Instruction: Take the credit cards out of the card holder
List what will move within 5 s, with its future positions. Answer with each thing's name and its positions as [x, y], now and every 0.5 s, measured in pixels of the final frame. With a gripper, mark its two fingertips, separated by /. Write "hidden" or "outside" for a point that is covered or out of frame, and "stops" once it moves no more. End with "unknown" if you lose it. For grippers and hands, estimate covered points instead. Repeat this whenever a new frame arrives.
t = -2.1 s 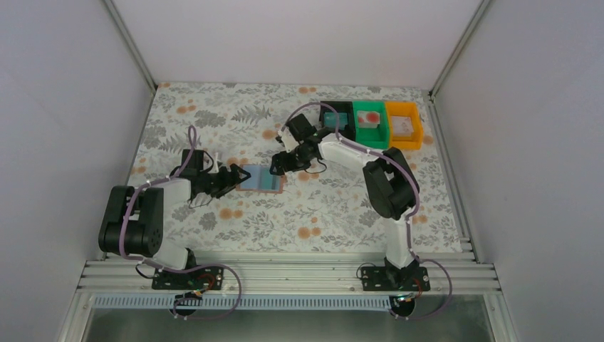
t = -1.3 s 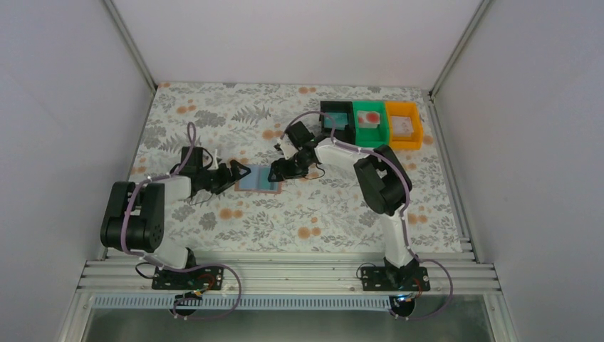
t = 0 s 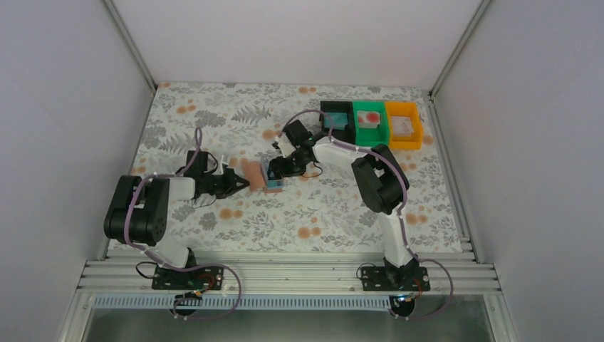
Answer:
pink card holder with blue sleeves: [262, 176] [262, 176] [261, 175] [255, 172] [257, 166] [261, 163] [260, 163] [260, 163] [259, 163] [258, 166] [262, 173]
robot's left gripper: [250, 184]/[250, 184] [250, 181]/[258, 173] [252, 183]/[262, 172] [254, 179]/[259, 175] [255, 175]/[256, 174] [258, 170]/[258, 169] [257, 170]/[258, 169] [257, 170]/[258, 169] [258, 170]/[258, 170] [257, 173]/[259, 171] [252, 175]/[263, 169]
robot's right gripper: [266, 178]/[280, 176] [264, 176]/[279, 174] [257, 178]/[273, 174] [256, 179]/[272, 175] [258, 175]/[276, 170] [265, 167]/[283, 163] [263, 172]/[280, 168] stops

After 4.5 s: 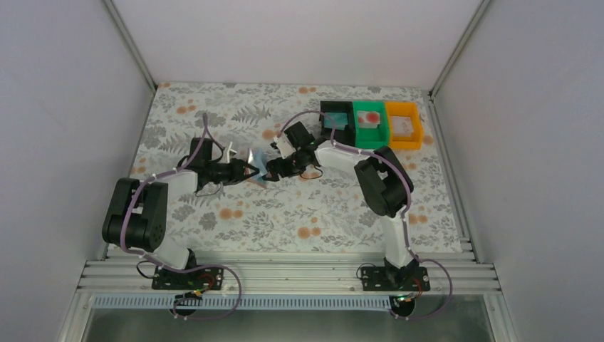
pink card holder with blue sleeves: [258, 166] [262, 174] [264, 177] [261, 179] stops
robot's left gripper: [256, 173]/[259, 171] [252, 175]/[263, 169] [251, 175]/[263, 168] [231, 168]/[246, 159] [230, 177]/[245, 166] [233, 177]/[246, 167] [234, 178]/[246, 168] [236, 178]/[248, 168] [238, 179]/[249, 169] [238, 179]/[249, 170] [246, 182]/[254, 176]
robot's right gripper: [262, 178]/[278, 174] [260, 174]/[276, 170] [259, 172]/[273, 168] [250, 169]/[262, 168] [241, 176]/[254, 174] [238, 181]/[251, 180] [238, 182]/[251, 180] [241, 178]/[255, 175] [255, 167]/[271, 163] [271, 175]/[286, 172] [274, 177]/[279, 176]

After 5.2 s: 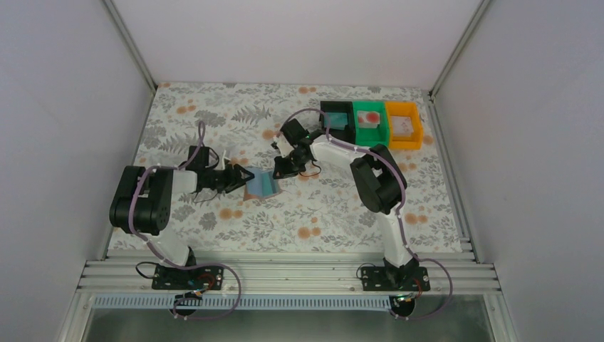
pink card holder with blue sleeves: [261, 183] [261, 178] [255, 144] [263, 122] [264, 128] [263, 131] stops
robot's left gripper: [247, 182]/[255, 176] [254, 179]/[255, 179] [254, 132]/[254, 133] [250, 122]/[250, 124] [249, 124]/[249, 126] [248, 128]/[248, 131] [248, 132]/[247, 135] [248, 131]/[248, 134] [250, 127]/[250, 129] stops
robot's right gripper: [272, 177]/[274, 177] [269, 176]/[271, 176] [291, 144]/[302, 140] [299, 133]/[305, 114] [294, 152]/[295, 123] [290, 136]/[293, 117] [288, 133]/[293, 113] [283, 146]/[284, 122] [280, 156]/[278, 127] [262, 155]/[264, 121] [269, 164]/[269, 126]

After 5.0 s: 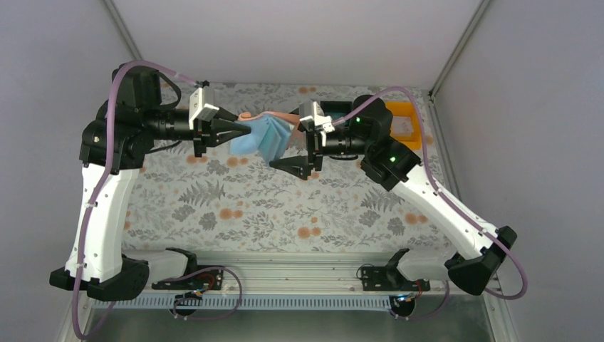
pink card holder with blue sleeves: [265, 135] [263, 130] [261, 126] [259, 123] stops
robot's left gripper: [250, 126]/[250, 128] [249, 126]/[249, 129] [245, 119]/[246, 121] [244, 117]/[244, 120] [244, 117]/[244, 120] [243, 117]/[244, 120] [244, 118]/[244, 121] [244, 119]/[244, 121] [243, 118]/[244, 121] [245, 118]/[246, 120] [247, 114]/[247, 116]
robot's right gripper: [270, 165]/[270, 126] [272, 159]/[276, 124] [303, 172]/[305, 135] [285, 154]/[286, 130] [281, 154]/[283, 127] [281, 153]/[284, 125] [280, 155]/[283, 125] [280, 153]/[284, 121] [280, 153]/[285, 121] [281, 156]/[282, 126] [263, 150]/[264, 128]

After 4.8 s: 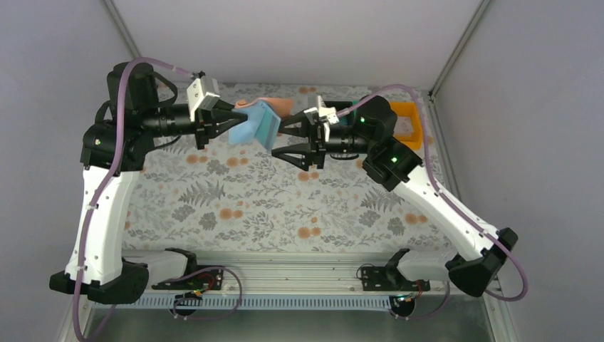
pink card holder with blue sleeves: [259, 122] [258, 120] [255, 119] [247, 122] [249, 127] [251, 128] [250, 129] [251, 129] [251, 130] [251, 134] [251, 138]
robot's left gripper: [246, 113]/[247, 116] [247, 114]/[247, 116] [245, 110]/[249, 122] [243, 102]/[254, 121] [251, 117]/[253, 123] [251, 118]/[253, 123] [251, 118]/[253, 123] [251, 119]/[253, 123] [252, 119]/[253, 124] [253, 124]/[254, 129] [253, 132]/[254, 138]
robot's right gripper: [272, 154]/[272, 130] [261, 140]/[262, 130] [262, 129]/[262, 128] [256, 132]/[257, 130] [262, 138]/[265, 130] [290, 152]/[293, 132] [275, 148]/[276, 132] [273, 147]/[275, 128] [275, 146]/[278, 125] [277, 138]/[278, 131] [279, 138]/[280, 131]

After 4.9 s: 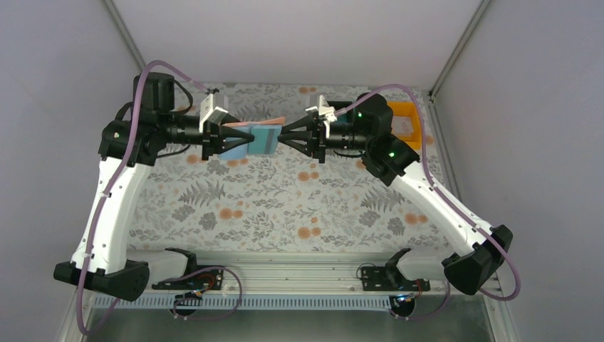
pink card holder with blue sleeves: [251, 138] [250, 141] [251, 144] [252, 145] [252, 145] [256, 142] [261, 137] [267, 132] [251, 144] stops
robot's left gripper: [253, 132]/[254, 137] [254, 136]/[253, 142] [254, 137]/[253, 143] [253, 139]/[252, 145] [253, 139]/[252, 145] [254, 131]/[254, 137] [253, 118]/[256, 139] [224, 125]/[245, 140] [234, 151]/[251, 153] [232, 146]/[246, 149] [241, 153]/[244, 162]
robot's right gripper: [279, 138]/[280, 131] [279, 137]/[280, 129] [278, 140]/[279, 126] [279, 145]/[279, 130] [279, 146]/[279, 128] [267, 147]/[269, 126] [261, 136]/[262, 134] [283, 125]/[284, 124] [259, 145]/[261, 145] [260, 144]/[261, 143] [259, 148]/[260, 147]

